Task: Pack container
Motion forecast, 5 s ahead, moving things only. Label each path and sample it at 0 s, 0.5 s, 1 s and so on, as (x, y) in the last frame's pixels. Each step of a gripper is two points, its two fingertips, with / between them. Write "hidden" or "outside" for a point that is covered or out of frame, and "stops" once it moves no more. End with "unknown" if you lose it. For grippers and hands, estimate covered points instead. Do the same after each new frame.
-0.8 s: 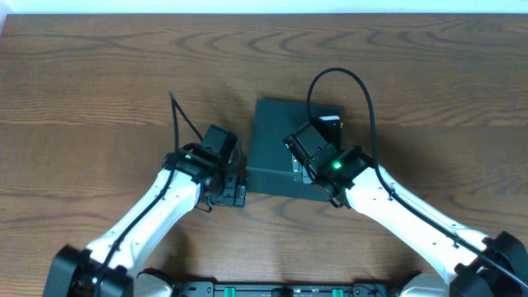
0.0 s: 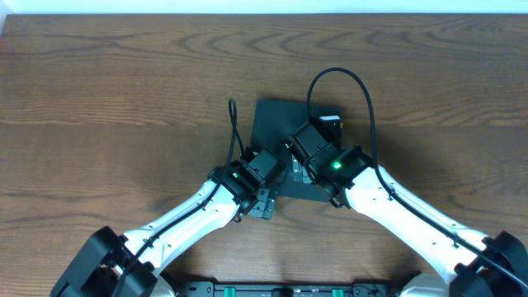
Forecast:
dark green box with lid: (295, 147) (295, 147) (295, 143) (295, 141) (295, 141) (295, 141) (295, 141) (295, 140) (289, 139) stops
robot's left gripper: (228, 192)/(263, 203) (231, 184)/(266, 195) (231, 173)/(266, 182) (226, 172)/(261, 182) (212, 149)/(253, 156) (189, 136)/(227, 133) (195, 130)/(232, 128) (199, 137)/(235, 135) (206, 142)/(242, 141) (208, 145)/(243, 143) (197, 134)/(237, 135)
robot's right gripper: (308, 161)/(349, 159) (308, 160)/(350, 159) (308, 159)/(350, 159) (308, 159)/(349, 158) (311, 158)/(353, 158) (366, 140)/(411, 154) (355, 127)/(391, 144) (347, 123)/(382, 139) (339, 116)/(373, 132) (339, 114)/(372, 130) (360, 113)/(401, 128)

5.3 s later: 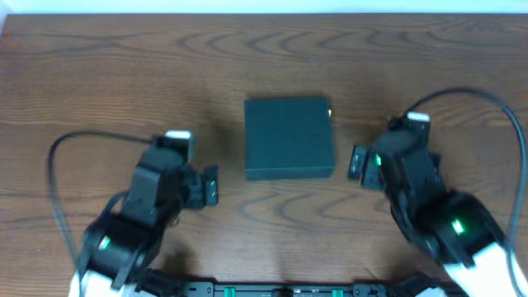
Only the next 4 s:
robot's left gripper: (173, 164)/(217, 167) (150, 201)/(196, 205) (147, 216)/(193, 220) (147, 216)/(193, 220) (147, 216)/(193, 220) (147, 216)/(193, 220) (147, 216)/(193, 220) (143, 214)/(188, 220) (152, 222)/(193, 225)
robot's right gripper: (361, 145)/(409, 153) (356, 186)/(406, 182) (340, 209)/(385, 200) (370, 200)/(418, 192) (383, 215)/(428, 214) (378, 222)/(421, 223) stops

